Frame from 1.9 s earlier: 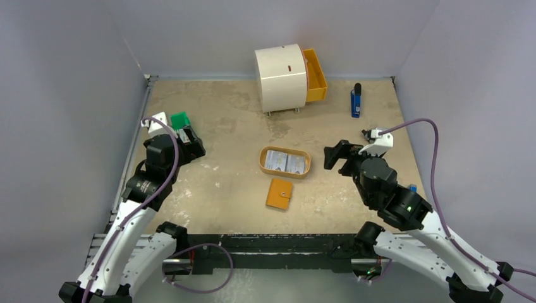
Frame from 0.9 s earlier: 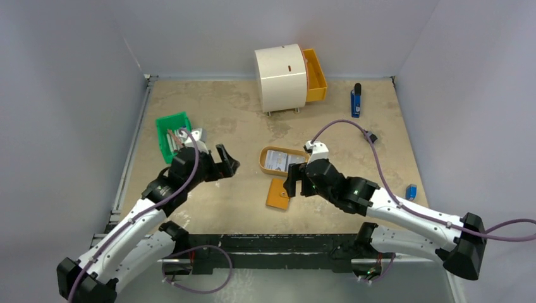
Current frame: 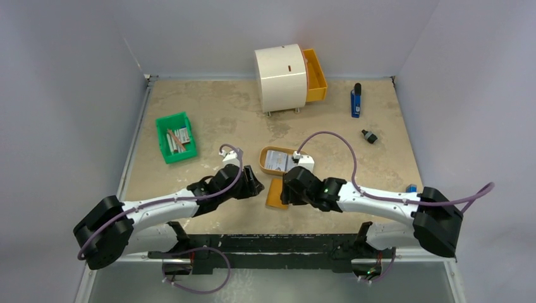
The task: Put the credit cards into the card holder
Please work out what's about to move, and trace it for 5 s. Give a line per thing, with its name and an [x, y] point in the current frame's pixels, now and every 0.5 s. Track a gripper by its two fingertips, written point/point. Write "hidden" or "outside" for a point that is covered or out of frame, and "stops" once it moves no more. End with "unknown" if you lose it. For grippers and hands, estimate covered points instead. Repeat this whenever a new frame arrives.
robot's left gripper: [253, 188]/[263, 186] [270, 188]/[272, 187] [273, 189]/[274, 189] [274, 190]/[275, 190] [273, 191]/[274, 190] [273, 191]/[274, 191] [273, 191]/[274, 191] [261, 194]/[273, 189] [265, 196]/[282, 194] stops
robot's right gripper: [281, 197]/[294, 196] [280, 196]/[289, 195] [279, 197]/[289, 196] [276, 191]/[287, 190] [277, 194]/[287, 192] [283, 192]/[285, 191] [290, 193]/[290, 193] [297, 195]/[297, 195] [287, 194]/[287, 194] stops

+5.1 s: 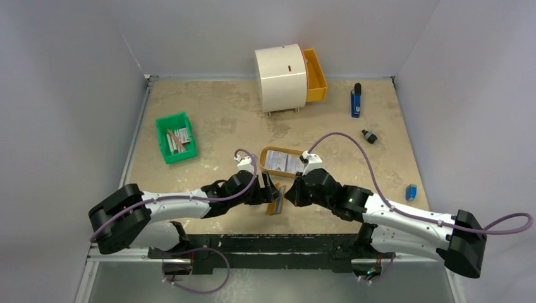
robot's left gripper: [264, 195]/[280, 194] [264, 197]/[280, 196] [269, 194]/[274, 194] [263, 197]/[264, 197] [260, 199]/[262, 199] [256, 199]/[257, 199] [253, 200]/[254, 199] [252, 201]/[253, 200] [251, 200]/[252, 200] [241, 199]/[253, 197] [244, 190]/[260, 187]
robot's right gripper: [286, 195]/[286, 195] [286, 195]/[286, 195] [287, 195]/[287, 195] [293, 197]/[293, 197] [303, 210]/[310, 211] [287, 201]/[302, 202] [284, 205]/[296, 208] [286, 208]/[295, 211] [282, 208]/[288, 209] [281, 198]/[282, 199] [282, 199]/[283, 199]

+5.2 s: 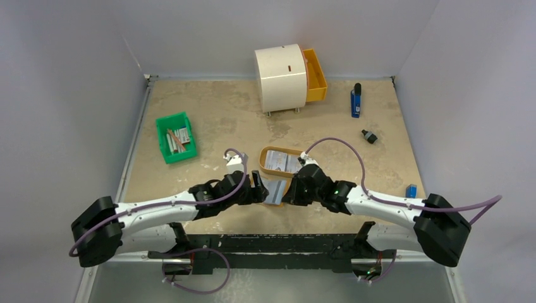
robot's left gripper: [250, 193]/[268, 192] [263, 189]/[282, 190] [264, 192]/[279, 193] [265, 192]/[270, 192] [264, 194]/[265, 194] [259, 196]/[260, 196] stops

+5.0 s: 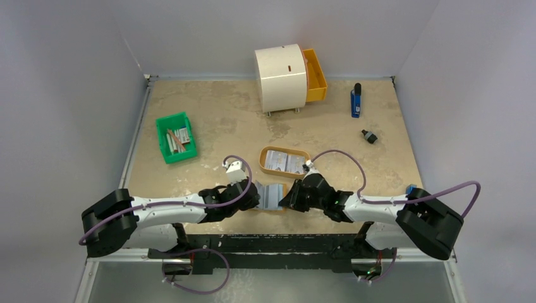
robot's left gripper: [258, 196]/[259, 196] [241, 192]/[258, 190] [255, 190]/[273, 190] [259, 192]/[270, 193] [257, 187]/[274, 188] [260, 192]/[271, 193] [260, 192]/[262, 192] [238, 189]/[254, 189] [254, 191]/[272, 193] [256, 194]/[275, 196] [258, 195]/[271, 197]

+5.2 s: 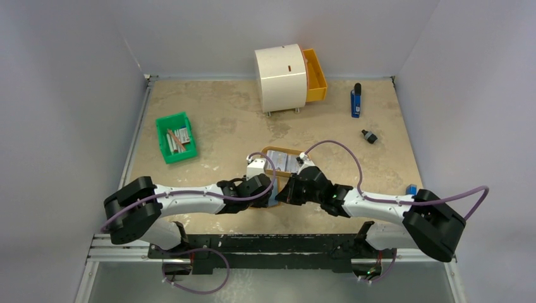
robot's left gripper: [259, 196]/[268, 198] [260, 196]/[265, 197] [260, 196]/[264, 196] [260, 197]/[263, 197] [252, 193]/[268, 194] [252, 196]/[267, 198] [239, 192]/[253, 193] [254, 184]/[264, 185] [259, 195]/[266, 196] [258, 189]/[264, 189] [250, 195]/[257, 195]
robot's right gripper: [276, 198]/[276, 198] [276, 197]/[276, 197] [274, 196]/[275, 196] [273, 198]/[273, 198] [273, 197]/[273, 197] [272, 197]/[272, 197] [272, 197]/[272, 197] [272, 197]/[272, 197] [279, 204]/[286, 205] [275, 193]/[280, 193] [272, 200]/[277, 201]

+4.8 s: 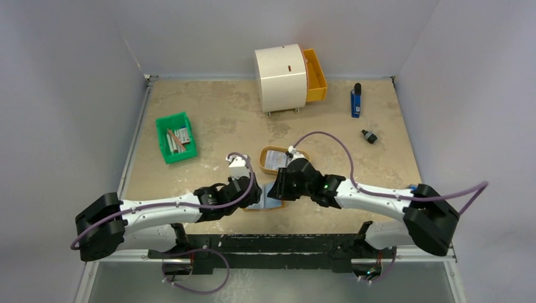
robot's left gripper: [254, 190]/[261, 190] [249, 196]/[256, 196] [247, 191]/[258, 191] [236, 187]/[251, 185] [235, 170]/[250, 165] [249, 165]/[263, 161] [250, 167]/[264, 163] [247, 169]/[261, 164] stops
robot's right gripper: [269, 194]/[273, 195] [275, 201]/[279, 202] [285, 168]/[296, 171] [280, 153]/[295, 159] [275, 158]/[289, 163] [273, 157]/[284, 161] [269, 157]/[279, 161] [273, 162]/[281, 164] [276, 164]/[279, 165] [279, 165]/[281, 166] [280, 164]/[280, 164]

